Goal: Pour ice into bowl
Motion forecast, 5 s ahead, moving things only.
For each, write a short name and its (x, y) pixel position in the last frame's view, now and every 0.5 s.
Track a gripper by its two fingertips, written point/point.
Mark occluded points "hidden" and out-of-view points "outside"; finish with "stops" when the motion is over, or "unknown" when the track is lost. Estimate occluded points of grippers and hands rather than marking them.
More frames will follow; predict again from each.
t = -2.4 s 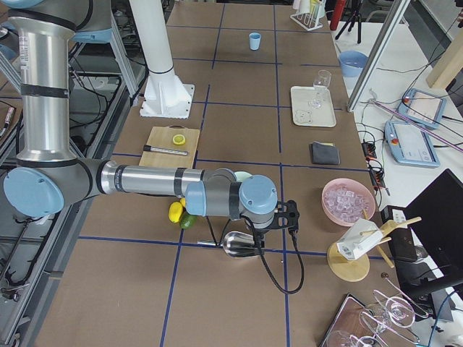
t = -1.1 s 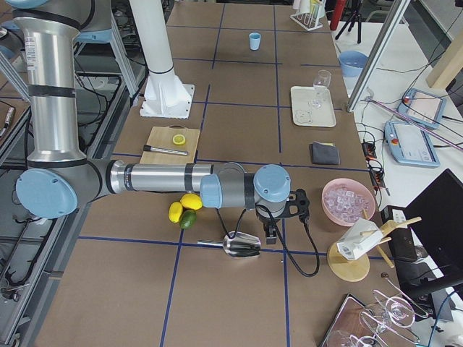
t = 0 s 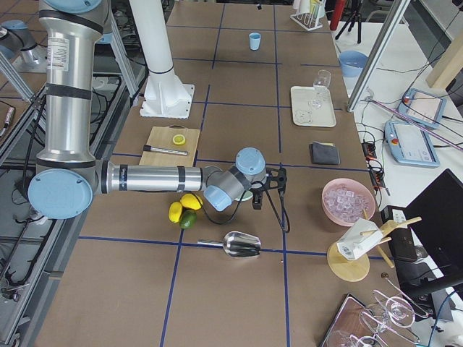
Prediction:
pale green bowl: (241, 185) (241, 185) (241, 185) (241, 185) (245, 170) (251, 146) (259, 116) (259, 104) (259, 91) (258, 84) (257, 84)
robot's left gripper: (262, 5)/(259, 12) (259, 12)/(257, 17) (258, 13)/(256, 19) (258, 15)/(255, 20) (256, 20)/(254, 26) (247, 29)/(246, 35) (244, 31)/(242, 38) (248, 30)/(248, 38) (251, 36)/(251, 44) (253, 39)/(253, 47) (255, 40)/(255, 48)
robot's right gripper: (259, 181)/(257, 202) (242, 183)/(241, 202) (239, 189)/(238, 206) (238, 199)/(238, 202) (238, 186)/(238, 187) (249, 155)/(249, 156) (258, 127)/(258, 128) (260, 108)/(260, 108) (256, 98)/(256, 99) (253, 94)/(253, 95) (252, 95)/(252, 96)

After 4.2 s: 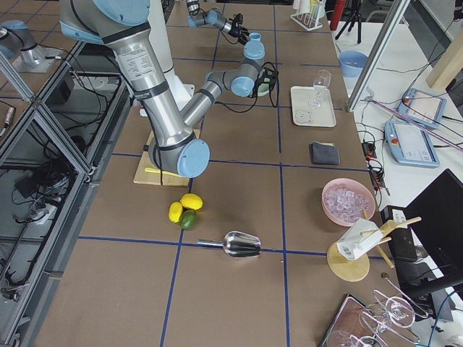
light blue cup: (255, 41) (255, 41) (256, 41) (256, 41) (260, 34) (263, 28) (263, 26) hidden hidden hidden hidden
robot's left gripper: (252, 37)/(252, 45) (253, 40)/(253, 49) (256, 38)/(256, 47) (258, 39)/(258, 46) (265, 30)/(264, 37) (266, 26)/(265, 32) (267, 25)/(265, 32) (268, 23)/(267, 30) (265, 32)/(263, 42) (262, 42)/(261, 53) (263, 41)/(262, 53)
robot's right gripper: (255, 95)/(254, 96) (252, 95)/(252, 96) (251, 95)/(251, 96) (249, 95)/(249, 95) (250, 91)/(250, 92) (250, 88)/(250, 89) (252, 85)/(251, 89) (263, 71)/(258, 84) (263, 78)/(259, 92) (262, 83)/(258, 98) (261, 86)/(258, 101)

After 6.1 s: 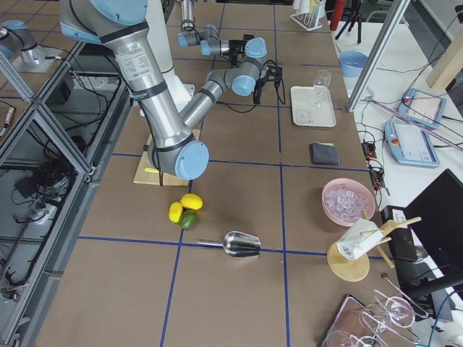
light blue cup: hidden hidden (259, 43) (259, 43) (259, 43) (258, 43) (261, 41) (265, 38) (270, 28) (273, 25) (276, 21)
robot's left gripper: (262, 42)/(261, 51) (262, 41)/(261, 49) (262, 41)/(261, 48) (262, 41)/(261, 48) (263, 39)/(261, 46) (262, 42)/(258, 49) (265, 39)/(259, 47) (271, 33)/(265, 43) (278, 24)/(272, 34) (281, 20)/(274, 30) (282, 19)/(275, 28)
robot's right gripper: (261, 87)/(258, 103) (260, 87)/(258, 103) (260, 88)/(258, 103) (260, 88)/(258, 103) (260, 87)/(257, 103) (259, 86)/(257, 102) (258, 84)/(255, 100) (260, 81)/(257, 96) (262, 74)/(259, 87) (258, 75)/(255, 87) (254, 82)/(252, 92)

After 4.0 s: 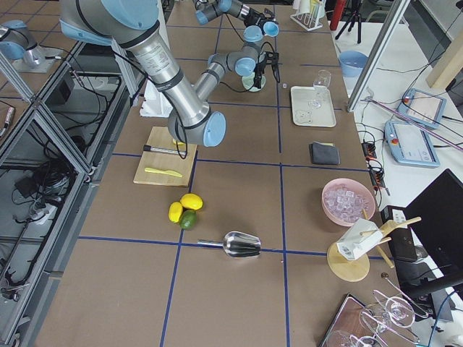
pale green bowl: (253, 82) (253, 82) (253, 82) (254, 82) (257, 82) (259, 83) (260, 88) (259, 101) (256, 117) (254, 131) (251, 143)
light blue cup: (270, 28) (273, 25) (276, 21) (276, 20) (273, 20) (270, 21) (266, 24) (260, 33) (256, 37) stops
robot's left gripper: (278, 24)/(271, 35) (281, 20)/(274, 30) (282, 19)/(275, 28) (282, 20)/(276, 29) (278, 21)/(273, 29) (274, 20)/(271, 27) (268, 25)/(266, 30) (261, 34)/(260, 39) (258, 37)/(257, 42) (256, 36)/(254, 44) (253, 31)/(250, 38)
robot's right gripper: (262, 74)/(259, 88) (258, 74)/(256, 87) (254, 81)/(252, 92) (253, 88)/(252, 91) (256, 86)/(256, 87) (259, 86)/(259, 86) (259, 98)/(259, 99) (258, 117)/(258, 117) (257, 131)/(257, 132) (257, 141)/(257, 142) (258, 151)/(258, 151)

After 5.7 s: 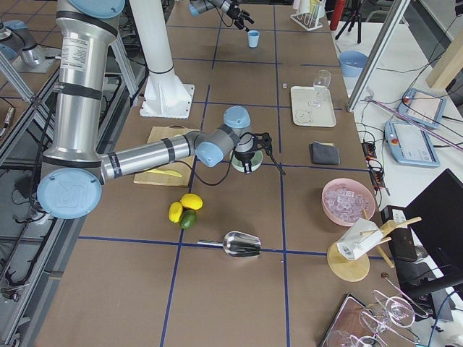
pale green bowl: (247, 159) (244, 177) hidden hidden hidden hidden hidden (242, 189) stops
robot's left gripper: (253, 23)/(249, 31) (255, 20)/(250, 28) (257, 18)/(252, 26) (259, 17)/(254, 25) (271, 5)/(266, 14) outside/(272, 1) outside outside stops
robot's right gripper: (249, 170)/(249, 170) (246, 192)/(246, 192) (246, 196)/(246, 199) (247, 193)/(249, 212) (246, 212)/(252, 234) (238, 216)/(243, 241) (235, 221)/(238, 248) (238, 228)/(240, 255) (237, 227)/(239, 254) (236, 230)/(237, 258) (237, 230)/(237, 258)

